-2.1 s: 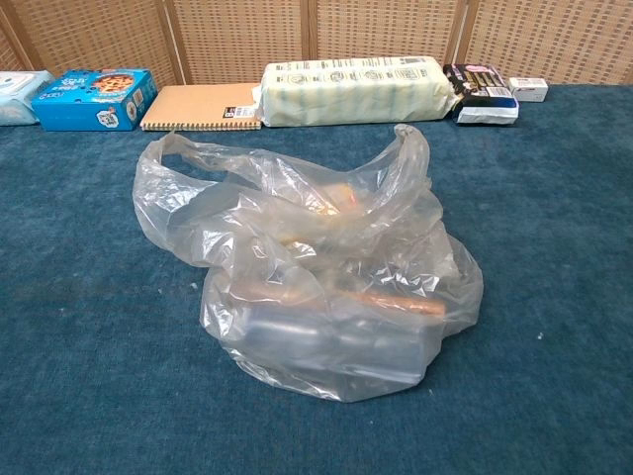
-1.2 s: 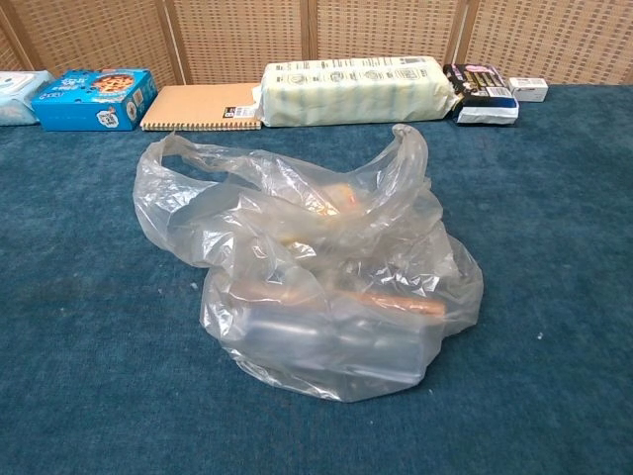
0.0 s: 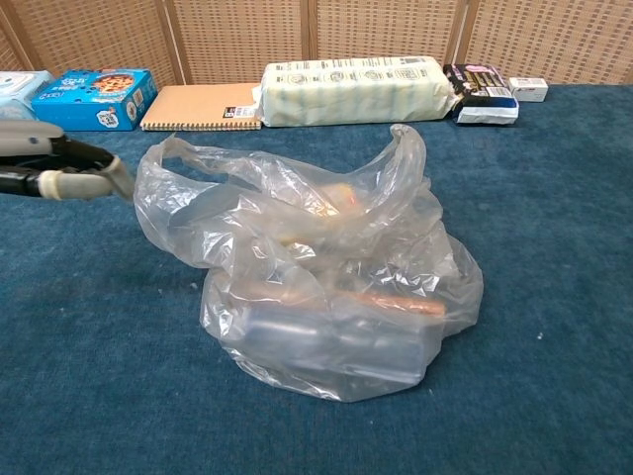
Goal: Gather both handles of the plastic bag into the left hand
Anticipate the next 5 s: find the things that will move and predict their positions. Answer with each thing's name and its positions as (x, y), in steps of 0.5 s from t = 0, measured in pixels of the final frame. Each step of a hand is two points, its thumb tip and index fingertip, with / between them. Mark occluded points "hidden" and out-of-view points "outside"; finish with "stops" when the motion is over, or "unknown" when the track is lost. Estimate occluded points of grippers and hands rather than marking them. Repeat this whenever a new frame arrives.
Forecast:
translucent plastic bag: (316, 267) (324, 265) (324, 255) (327, 252) (326, 253) (323, 255) (326, 255) (330, 238) (330, 214) (333, 198) (340, 193)
left robot hand: (111, 185)/(133, 197) (218, 125)/(208, 158) (215, 22)/(271, 89) (226, 1)/(297, 75) (218, 0)/(298, 79) (219, 8)/(294, 97) (240, 7)/(321, 86) (221, 0)/(320, 28) (188, 0)/(287, 0) outside outside

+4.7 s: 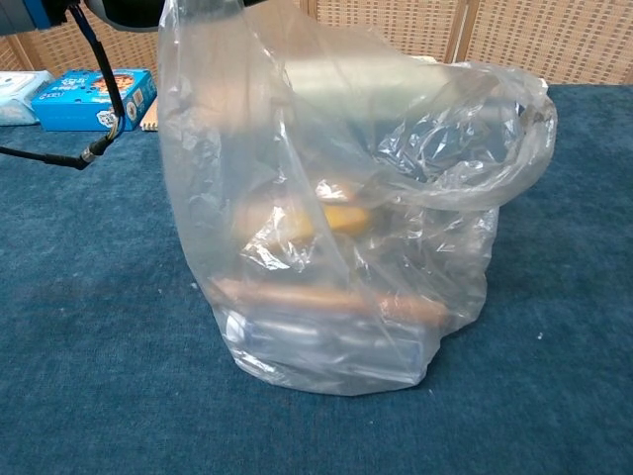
translucent plastic bag: (336, 194) (342, 192) (353, 193) (357, 193) (358, 193) (357, 189) (363, 184) (368, 178) (372, 167) (374, 160) (380, 155)
clear water bottle: (328, 342) (328, 342) (328, 342) (328, 342) (328, 342) (328, 342) (328, 342) (328, 342) (329, 341) (330, 336) (330, 330)
right robot hand: outside outside (605, 168)/(603, 47) (557, 174)/(553, 57) (500, 169)/(502, 61) (460, 118)/(480, 16) (491, 55)/(510, 7) (516, 5)/(534, 0) outside outside outside

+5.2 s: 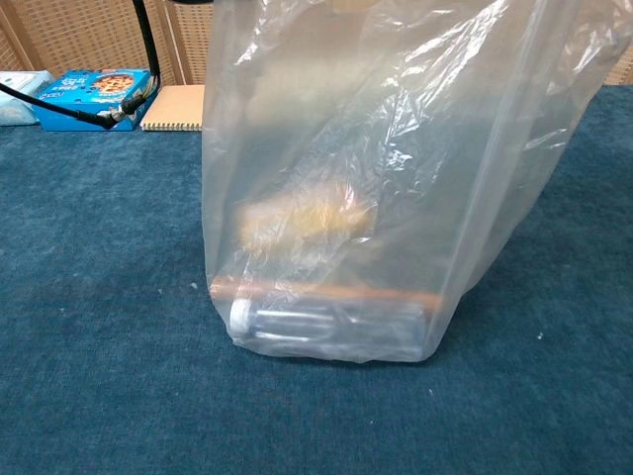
translucent plastic bag: (382, 153) (378, 151) (382, 152) (383, 156) (386, 159) (387, 162) (387, 163) (384, 163) (380, 163) stops

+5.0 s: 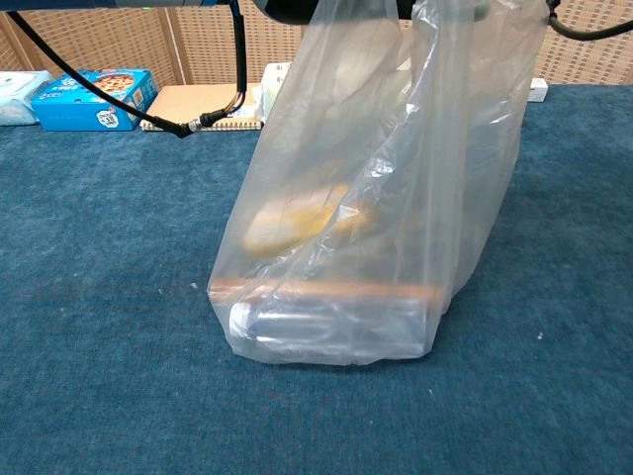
translucent plastic bag: (378, 167) (367, 167) (359, 164) (358, 163) (360, 160) (361, 158) (363, 159) stops
clear water bottle: (330, 327) (330, 327) (329, 321) (329, 321) (329, 317) stops

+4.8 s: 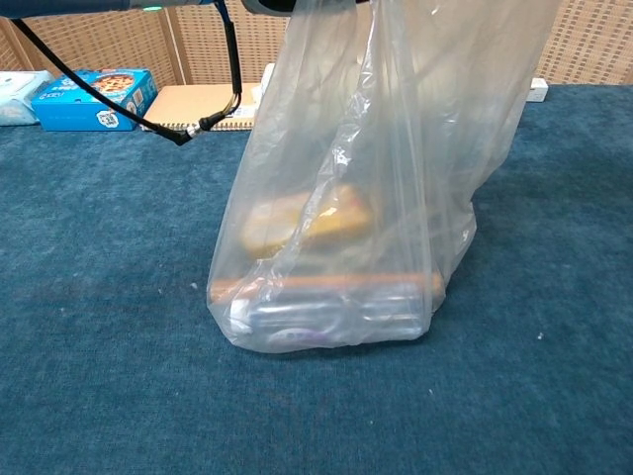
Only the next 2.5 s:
translucent plastic bag: (369, 158) (362, 157) (342, 158) (322, 153) (325, 136) (351, 89)
clear water bottle: (329, 316) (329, 315) (325, 308) (322, 292) (323, 267) (360, 195)
orange sausage stick: (326, 287) (325, 286) (318, 278) (312, 257) (314, 230) (340, 160)
yellow snack pack: (308, 220) (308, 220) (307, 220) (307, 219) (318, 215) (354, 151)

